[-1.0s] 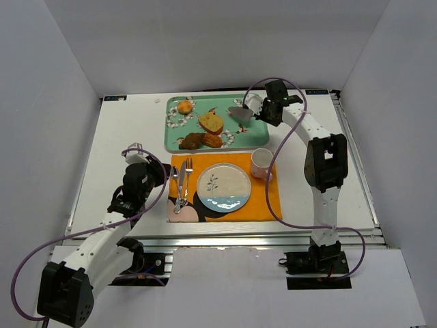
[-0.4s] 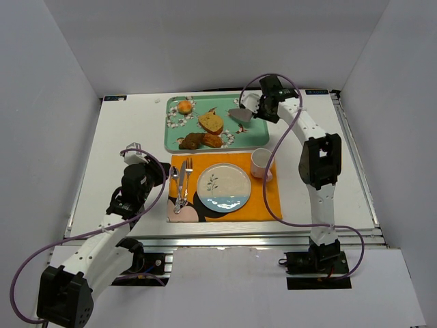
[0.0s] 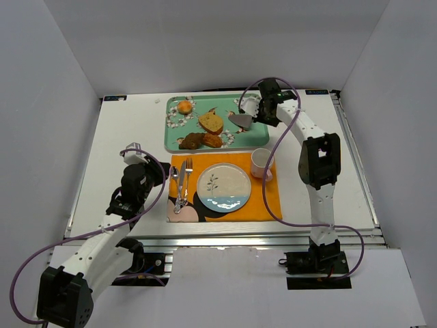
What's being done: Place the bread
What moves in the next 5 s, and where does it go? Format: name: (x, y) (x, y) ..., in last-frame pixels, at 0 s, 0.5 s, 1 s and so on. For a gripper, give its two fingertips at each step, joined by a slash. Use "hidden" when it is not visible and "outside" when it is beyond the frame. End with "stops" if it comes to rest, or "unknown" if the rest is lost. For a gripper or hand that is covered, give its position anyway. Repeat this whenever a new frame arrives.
slice of bread: (211, 123) (204, 123) (203, 122) (202, 119) (205, 117) (204, 116) (203, 114) (198, 125) (197, 138) (200, 146) (204, 147)
metal spatula: (249, 121) (229, 128) (223, 128) (222, 130) (223, 131) (224, 130) (225, 129) (223, 135) (223, 143) (227, 148) (231, 147)
robot's right gripper: (272, 125)/(273, 122) (254, 129)/(254, 126) (244, 132)/(244, 129) (240, 136)/(241, 134) (243, 140)/(244, 137) (245, 135)/(246, 132) (246, 132)/(248, 129) (245, 138)/(246, 135) (244, 143)/(244, 140) (247, 145)/(247, 142) (250, 143)/(249, 140)

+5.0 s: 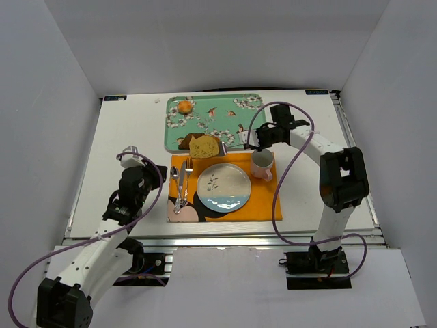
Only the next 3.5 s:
slice of bread: (204, 147) (208, 148) (216, 157) (225, 168) (230, 178) (230, 187) stops
metal spatula: (231, 147) (234, 145) (235, 145) (235, 146) (235, 136) (236, 109) (291, 123) (307, 147)
robot's right gripper: (250, 143)/(249, 140) (253, 140)/(252, 137) (252, 132)/(251, 129) (251, 134)/(250, 131) (252, 134)/(251, 131) (257, 114)/(257, 111) (302, 143)/(304, 142) (315, 170)/(318, 169)

